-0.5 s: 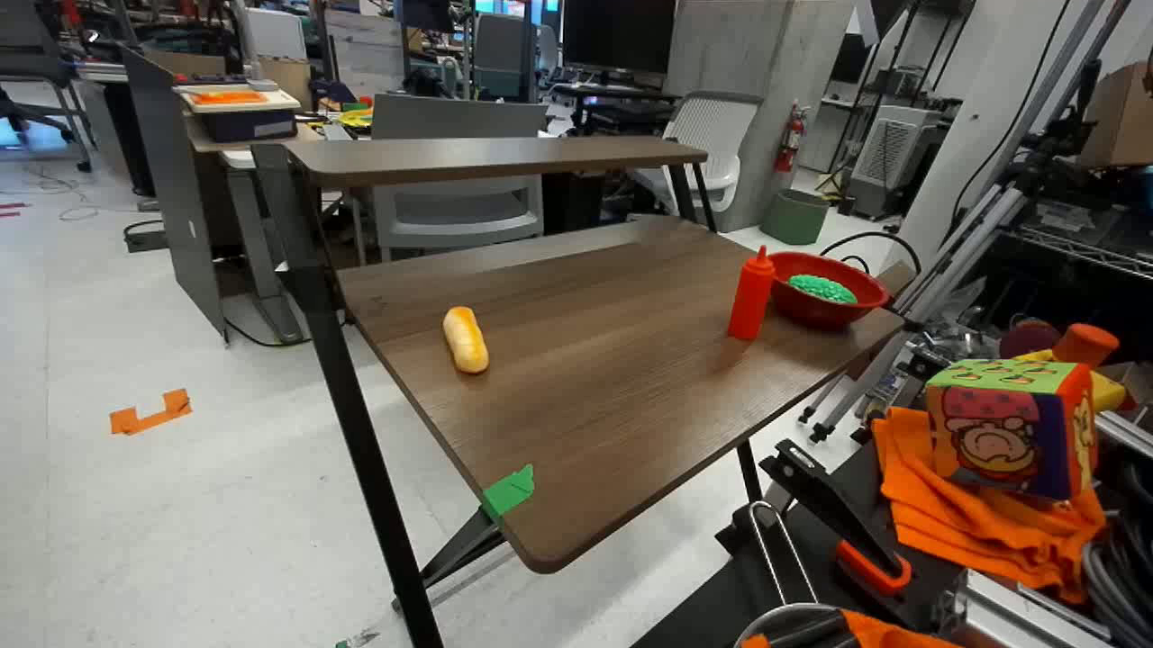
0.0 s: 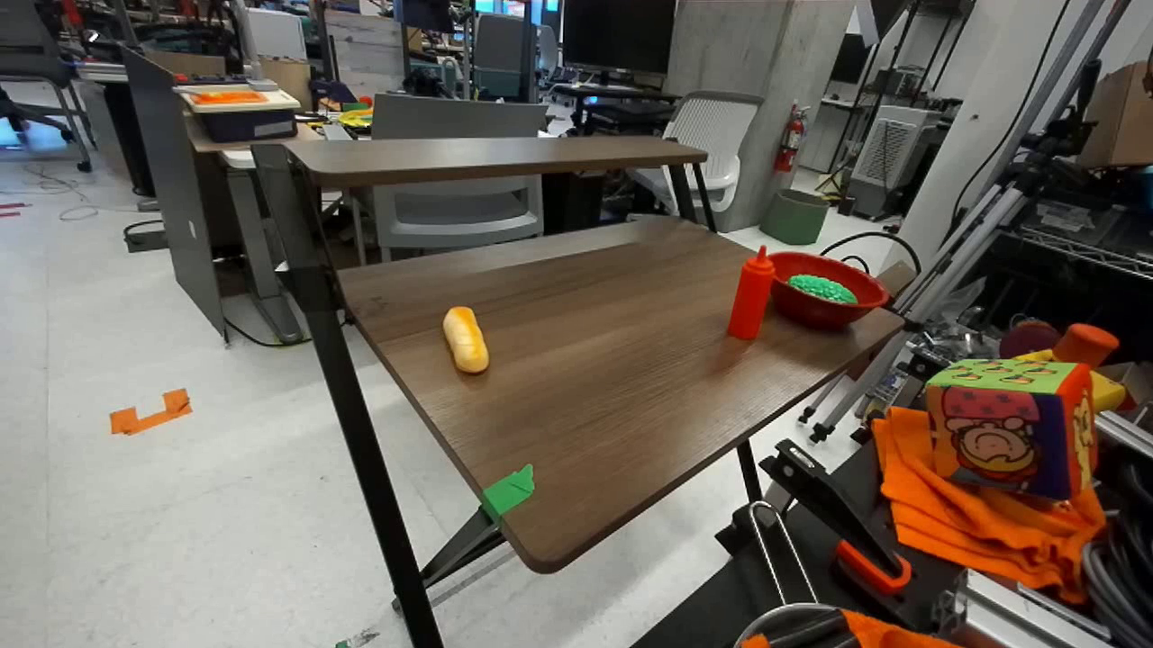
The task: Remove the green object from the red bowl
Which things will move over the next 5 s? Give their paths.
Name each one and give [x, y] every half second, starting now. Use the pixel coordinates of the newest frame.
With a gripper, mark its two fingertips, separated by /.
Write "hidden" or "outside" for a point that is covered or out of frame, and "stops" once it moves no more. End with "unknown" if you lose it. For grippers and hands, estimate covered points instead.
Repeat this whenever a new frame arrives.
gripper: outside outside [1015, 5]/[940, 18] [920, 97]/[876, 105] [854, 179]/[829, 194] [823, 225]/[809, 246] [817, 246]/[812, 273] [825, 257]/[828, 288] [828, 264]/[834, 297] [829, 286]/[831, 305] [824, 281]/[826, 299]

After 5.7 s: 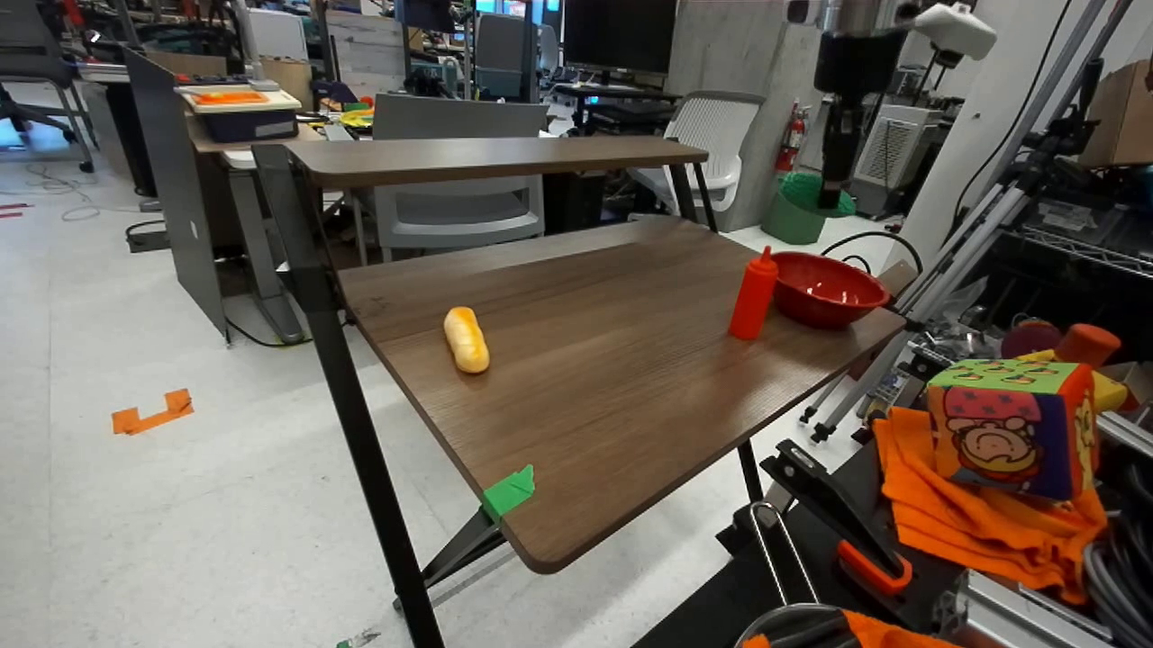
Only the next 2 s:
green bumpy toy vegetable: [818, 196] [745, 200] [673, 205] [670, 274] [676, 333]
gripper: [829, 195]/[828, 209] [741, 144]/[733, 153] [682, 194]/[669, 206] [696, 279]/[674, 293] [697, 341]/[673, 359]

